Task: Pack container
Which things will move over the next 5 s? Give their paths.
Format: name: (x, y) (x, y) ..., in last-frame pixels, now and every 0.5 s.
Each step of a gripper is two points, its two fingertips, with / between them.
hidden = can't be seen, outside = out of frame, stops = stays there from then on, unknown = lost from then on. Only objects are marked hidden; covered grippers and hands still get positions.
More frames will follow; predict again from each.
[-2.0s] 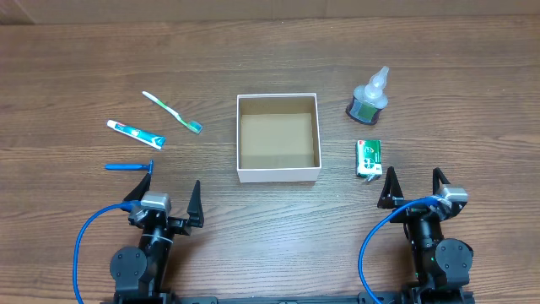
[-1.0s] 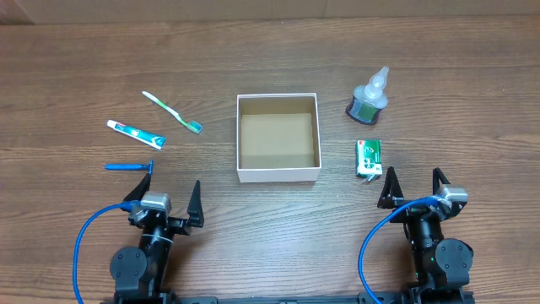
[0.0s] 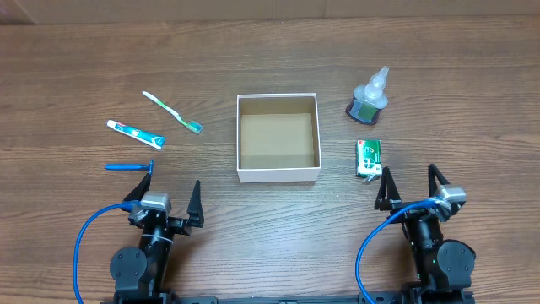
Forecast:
robot's right gripper: (387, 169)/(430, 166) (374, 119)/(417, 115) (359, 96)/(397, 97) (360, 88)/(398, 89) (368, 90)/(384, 90) (370, 87)/(384, 87) (373, 83)/(383, 83) (390, 55)/(396, 55) (383, 66)/(416, 86) (386, 82)/(403, 116) (385, 93)/(399, 126)

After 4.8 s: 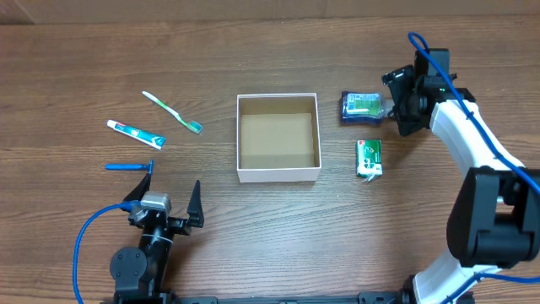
clear pump soap bottle: (370, 107) (370, 107) (370, 112) (369, 116) (369, 119) (369, 120) (372, 98) (375, 77) (352, 80) (300, 99) (275, 104)
green and white soap packet: (369, 159) (369, 159) (370, 160) (371, 162) (373, 165) (377, 172) stops
robot's right gripper: (389, 83)/(403, 118) (388, 94)/(398, 119) (393, 95)/(396, 101) (392, 88)/(404, 100) (391, 92)/(399, 99) (388, 97)/(393, 102) (384, 93)/(388, 97) (393, 52)/(399, 55) (365, 47)/(372, 48) (302, 63)/(310, 61) (268, 76)/(275, 73)

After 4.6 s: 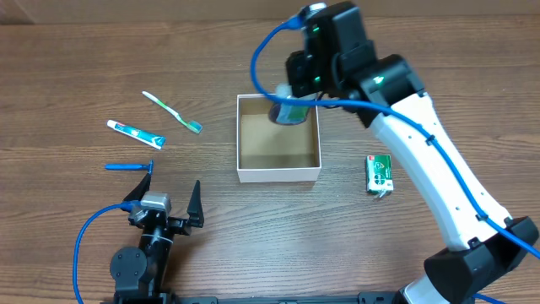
clear pump soap bottle: (289, 103) (272, 105) (254, 112) stops
green and white soap packet: (379, 174) (379, 174) hidden hidden (379, 174) (379, 174) (379, 174) (379, 174) (376, 175) (370, 174) (368, 151)
robot's right gripper: (290, 67)/(298, 65) (265, 76)/(272, 74) (246, 86)/(252, 84) (232, 88)/(262, 75) (237, 63)/(279, 49) (368, 64)/(415, 74) (364, 122)/(405, 131) (357, 160)/(396, 166) (351, 170)/(388, 175) (356, 177)/(384, 181) (351, 157)/(366, 160)

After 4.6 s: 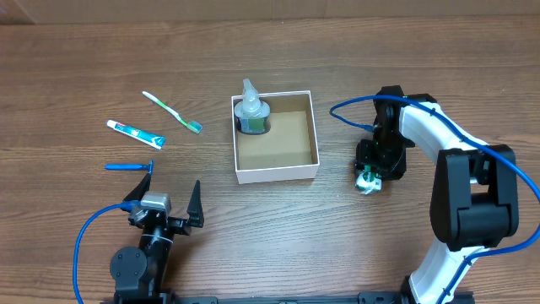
green and white soap packet: (369, 174) (367, 145) (366, 117) (324, 106) (294, 118) (290, 125) (292, 127) stops
robot's right gripper: (359, 175)/(379, 179) (351, 156)/(366, 159) (359, 121)/(375, 124) (316, 106)/(331, 105) (284, 122)/(299, 120) (280, 120)/(302, 117) (280, 122)/(307, 119) (304, 62)/(340, 61) (403, 57)/(447, 65) (421, 73)/(464, 84) (422, 77)/(463, 88)

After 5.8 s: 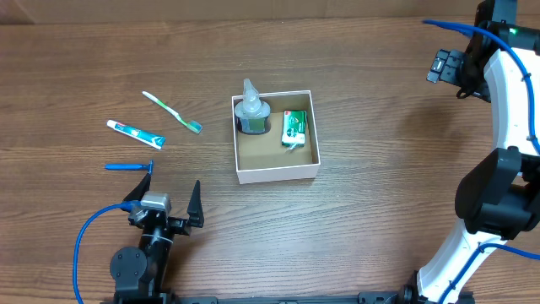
robot's left gripper: (150, 177)/(196, 183) (150, 177)/(196, 183) (150, 177)/(195, 182) (135, 165)/(182, 164) (139, 115)/(182, 108) (139, 107)/(176, 88) (139, 111)/(173, 88) (162, 122)/(185, 104) (171, 111)/(190, 97) (175, 120)/(186, 112) (181, 117)/(182, 117)

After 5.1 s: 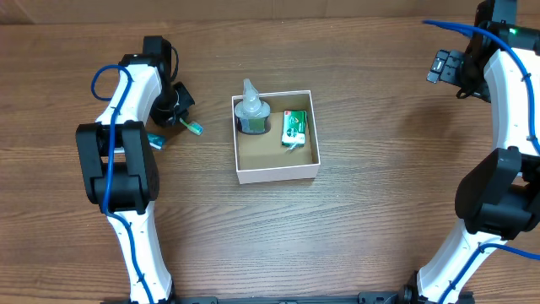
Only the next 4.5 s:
green and white toothbrush: (174, 114) (213, 99) (253, 83) (271, 110) (280, 133) (277, 147) (277, 160) (279, 164) stops
robot's left gripper: (182, 119)/(182, 118) (173, 79)/(173, 79) (244, 72)/(244, 72) (281, 116)/(281, 116) (279, 135)/(280, 135) (274, 147)/(274, 147) (264, 131)/(275, 163) (251, 67)/(283, 105) (106, 102)/(152, 79) (116, 134)/(141, 103)

